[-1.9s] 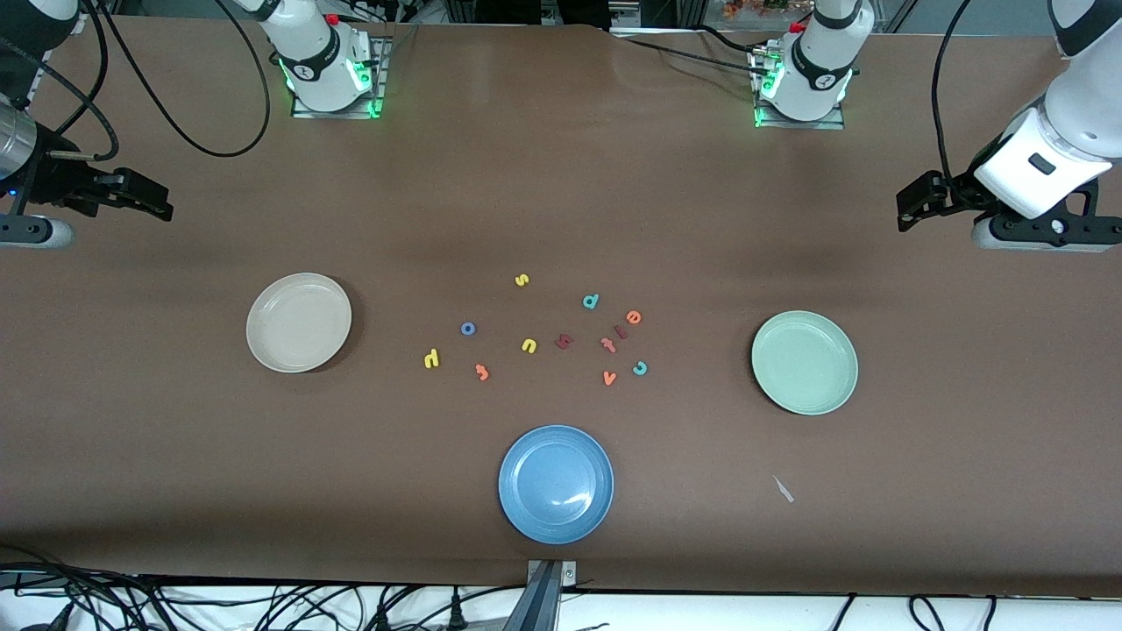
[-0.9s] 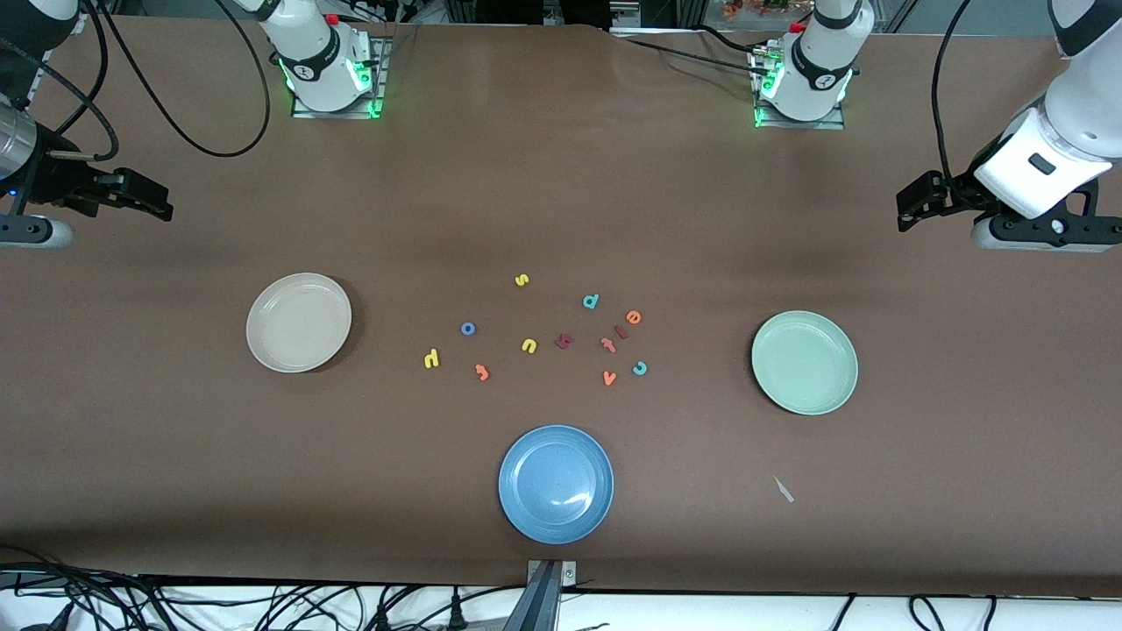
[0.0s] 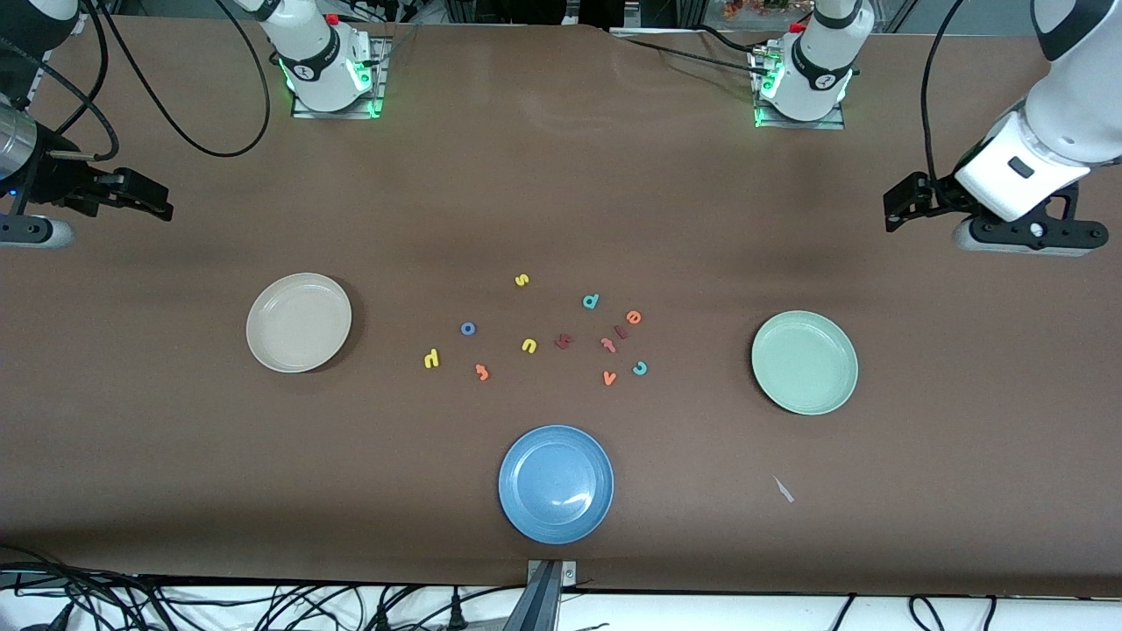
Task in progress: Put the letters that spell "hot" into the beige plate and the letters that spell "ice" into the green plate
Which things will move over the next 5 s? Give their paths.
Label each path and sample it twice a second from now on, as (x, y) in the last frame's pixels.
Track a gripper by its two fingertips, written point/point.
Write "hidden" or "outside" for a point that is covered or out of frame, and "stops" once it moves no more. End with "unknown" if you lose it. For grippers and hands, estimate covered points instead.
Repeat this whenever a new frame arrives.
robot's left gripper: (890, 225)/(960, 229) (824, 238)/(889, 248) (720, 252)/(777, 271) (617, 261)/(664, 285) (605, 299)/(650, 314) (599, 323)/(644, 321) (610, 329)/(631, 324) (613, 327)/(629, 322) stops
robot's right gripper: (100, 211)/(168, 215) (112, 217)/(178, 221) (183, 241)/(246, 239) (262, 284)/(319, 285) (352, 340)/(401, 340) (387, 361)/(434, 359) (405, 360)/(450, 357) (406, 361)/(446, 355) (410, 361)/(444, 356) stops

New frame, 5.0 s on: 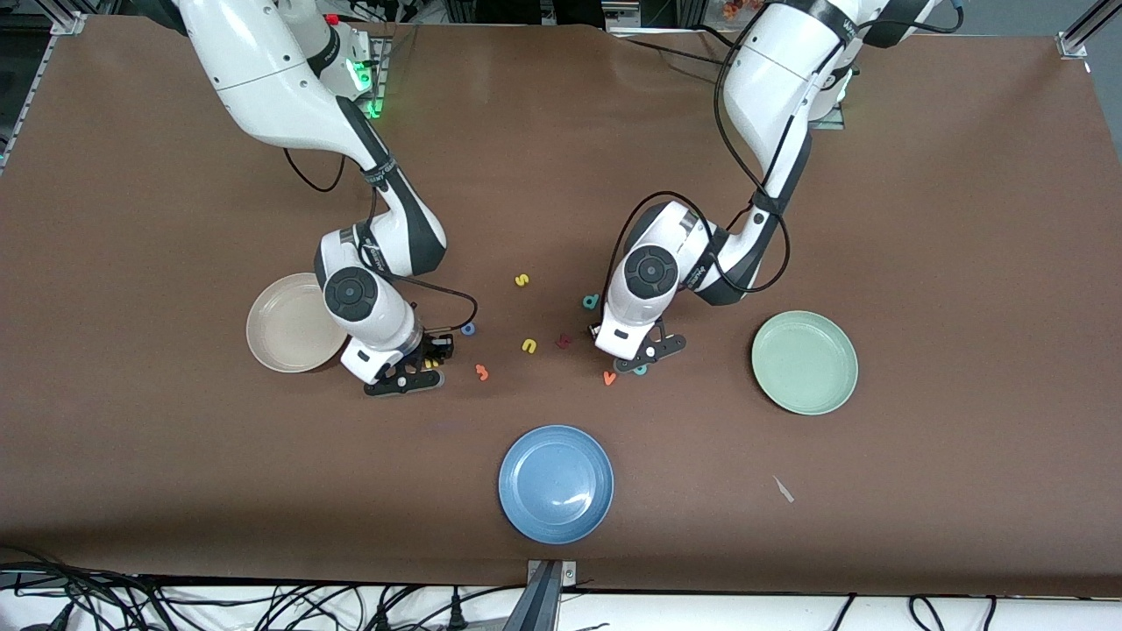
yellow letter h: (431, 361) (430, 363) hidden (295, 330) (302, 326) stops
robot's left gripper: (612, 333)/(623, 329) (617, 332)/(620, 331) (639, 335)/(643, 334) (724, 356)/(728, 356) (803, 368)/(807, 368) (793, 364)/(797, 365) (781, 366)/(816, 368) (721, 349)/(772, 358) (655, 347)/(704, 347) (628, 366)/(673, 354) (631, 370)/(659, 358)
robot's right gripper: (415, 364)/(439, 361) (421, 366)/(433, 364) (381, 364)/(394, 362) (315, 341)/(328, 339) (289, 323)/(308, 320) (320, 315)/(363, 315) (394, 308)/(437, 313) (425, 320)/(468, 327) (440, 325)/(482, 332) (446, 328)/(480, 333) (450, 328)/(478, 332)

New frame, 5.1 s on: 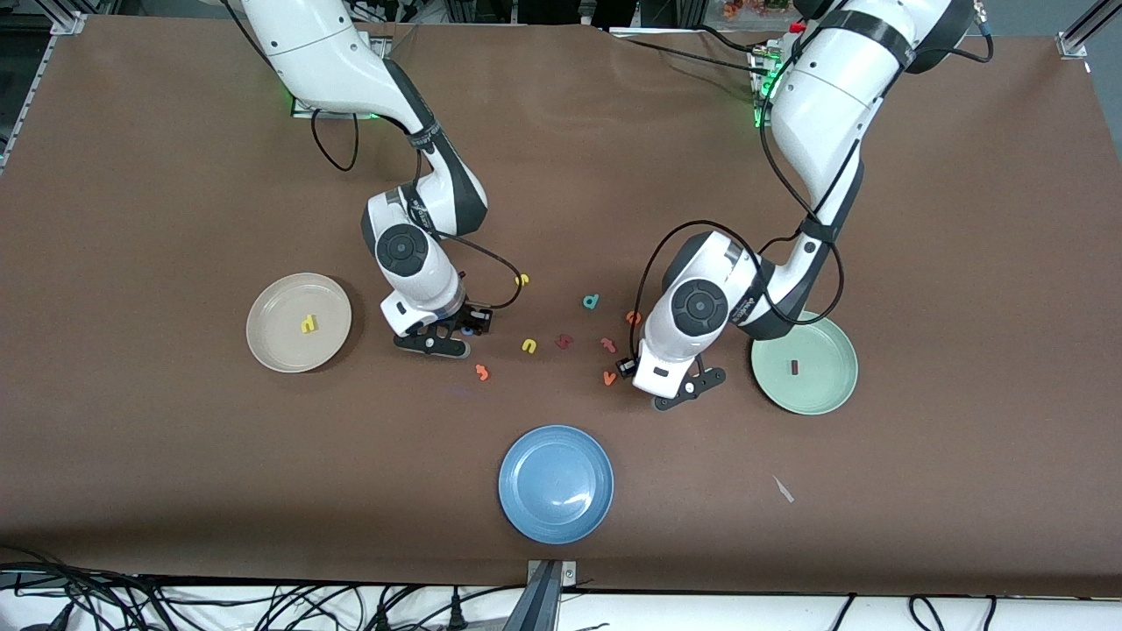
blue letter o: (468, 328) hidden hidden hidden hidden (286, 319) hidden (286, 319) stops
robot's left gripper: (631, 369)/(657, 357) (627, 366)/(652, 353) (626, 368)/(650, 356) (630, 368)/(642, 362) (633, 366)/(643, 361) (671, 360)/(683, 357) (726, 356)/(739, 354) (759, 352)/(772, 351) (761, 359)/(774, 359) (778, 360)/(792, 360) (755, 355)/(800, 355)
robot's right gripper: (451, 328)/(477, 332) (457, 330)/(470, 333) (437, 330)/(451, 332) (342, 330)/(357, 330) (281, 320)/(299, 318) (305, 320)/(352, 322) (374, 352)/(422, 348) (414, 366)/(461, 358) (443, 373)/(488, 363) (454, 382)/(499, 372) (464, 384)/(495, 376)

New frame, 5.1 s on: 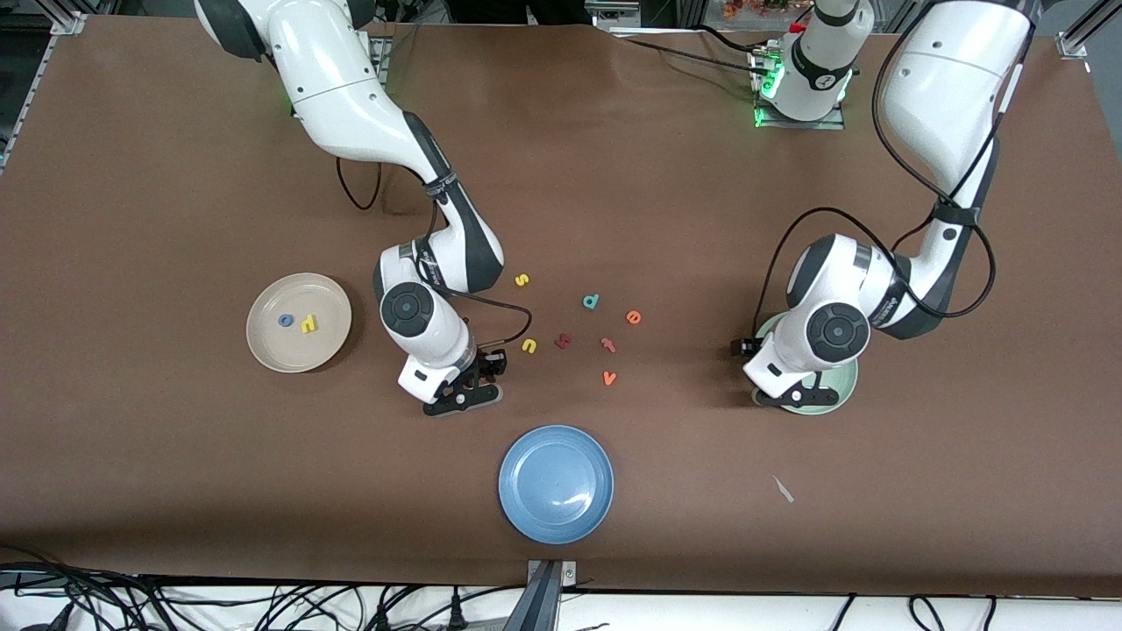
robot's left gripper: (747, 351)/(795, 350) (673, 323)/(721, 315) (627, 316)/(670, 301) (624, 324)/(652, 311) (627, 322)/(646, 312) (624, 320)/(641, 312) (625, 319)/(636, 314) (655, 322)/(667, 317) (726, 338)/(740, 335) (787, 345)/(801, 344) (793, 334)/(806, 334)
robot's right gripper: (468, 384)/(492, 378) (482, 381)/(483, 381) (482, 379)/(483, 379) (475, 377)/(486, 374) (447, 373)/(491, 371) (446, 365)/(491, 370) (451, 358)/(491, 366) (457, 360)/(487, 365) (461, 360)/(483, 364) (473, 363)/(473, 363) (471, 363)/(471, 363)

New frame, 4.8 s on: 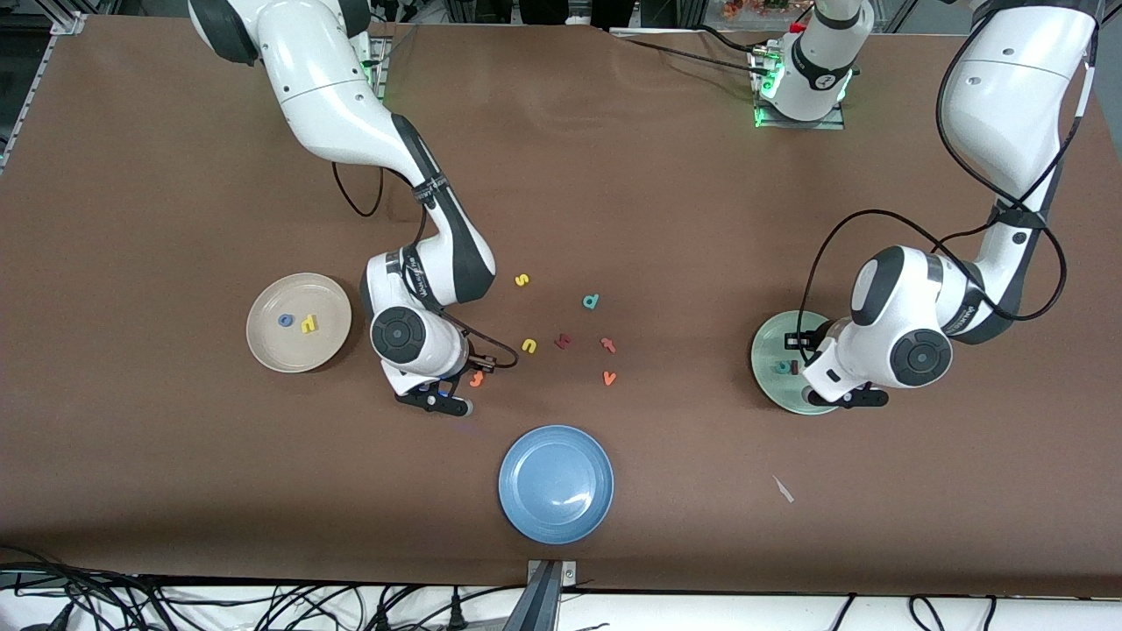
orange letter t: (477, 377) (477, 377) (475, 378) (474, 380) (473, 380) (473, 380) hidden hidden (303, 333) stops
robot's left gripper: (798, 337)/(811, 337) (787, 334)/(799, 334) (782, 342)/(823, 344) (799, 324)/(853, 334) (844, 291)/(910, 304) (884, 252)/(956, 262) (902, 234)/(972, 241) (899, 221)/(969, 228) (894, 235)/(963, 243) stops
robot's right gripper: (471, 363)/(471, 364) (470, 362)/(472, 362) (455, 358)/(487, 366) (450, 368)/(491, 379) (459, 373)/(485, 380) (468, 376)/(479, 379) (467, 373)/(475, 375) (397, 364)/(406, 365) (303, 331)/(313, 330) (287, 325)/(317, 325) (269, 322)/(319, 322)

